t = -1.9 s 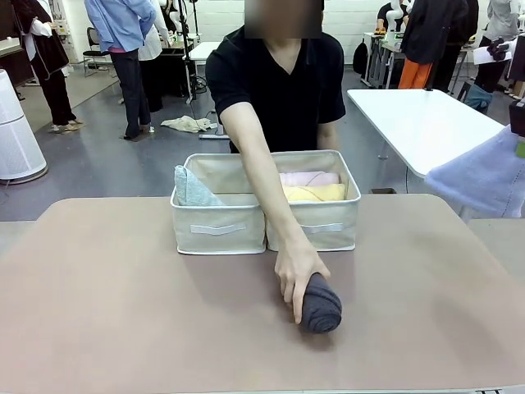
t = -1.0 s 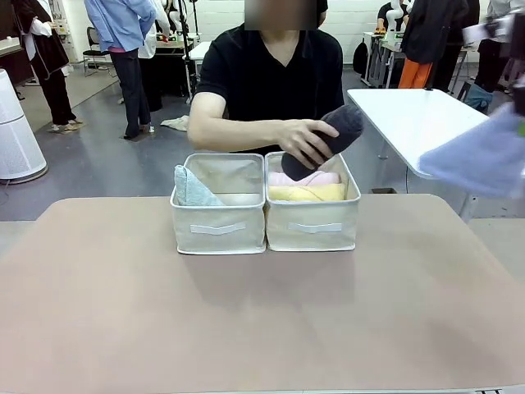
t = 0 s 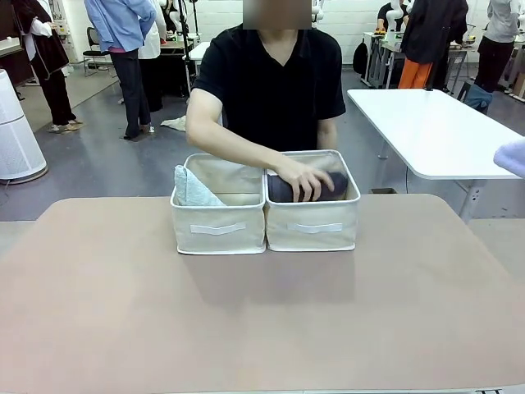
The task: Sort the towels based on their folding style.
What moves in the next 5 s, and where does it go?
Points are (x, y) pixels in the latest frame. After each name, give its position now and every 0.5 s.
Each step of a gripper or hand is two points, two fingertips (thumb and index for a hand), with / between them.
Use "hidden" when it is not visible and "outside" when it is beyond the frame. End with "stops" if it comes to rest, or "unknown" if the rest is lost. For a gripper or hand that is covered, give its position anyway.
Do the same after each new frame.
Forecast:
blue triangle-folded towel: (514, 158) (510, 158) (510, 158) (492, 151) (418, 127) (350, 142) (349, 140) (309, 133) (249, 137) (235, 148) (235, 146)
human hand: (333, 189)/(315, 200) (337, 192)/(320, 201) (249, 170)/(241, 179) outside outside outside outside outside outside outside outside
robot's right gripper: outside outside outside outside (442, 103)/(439, 107) (384, 113)/(380, 117) (382, 111)/(379, 114) (336, 105)/(333, 108) (278, 113)/(276, 116) (261, 126)/(259, 129) (261, 124)/(260, 127)

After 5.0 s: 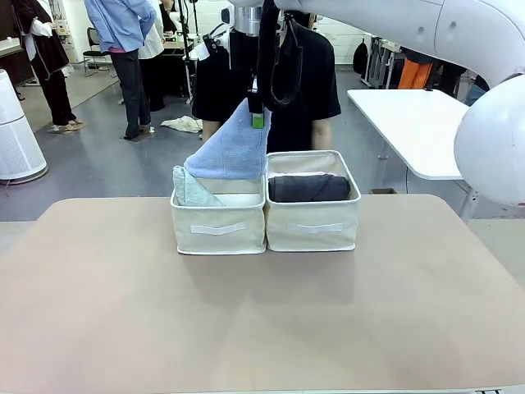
blue triangle-folded towel: (235, 146) (233, 147) (229, 148) (231, 153) (231, 167) (232, 179) (234, 186) (236, 189) stops
robot's right gripper: (261, 124)/(260, 127) (258, 125)/(258, 128) (256, 122)/(255, 125) (254, 133)/(253, 136) (253, 147)/(253, 150) (250, 162)/(250, 165) (253, 177)/(253, 180) (254, 183)/(254, 186) (253, 182)/(253, 189) (252, 173)/(253, 186) (252, 172)/(253, 186)

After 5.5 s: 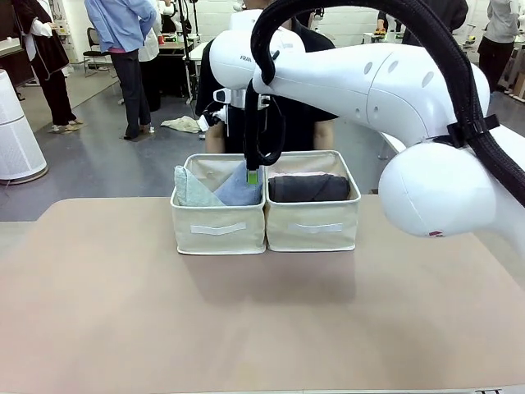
robot's right gripper: (252, 167)/(253, 181) (270, 95)/(269, 110) (332, 83)/(327, 96) (407, 132)/(399, 153) (416, 153)/(405, 176) (414, 151)/(405, 174) (448, 113)/(474, 121) (505, 83)/outside outside stops

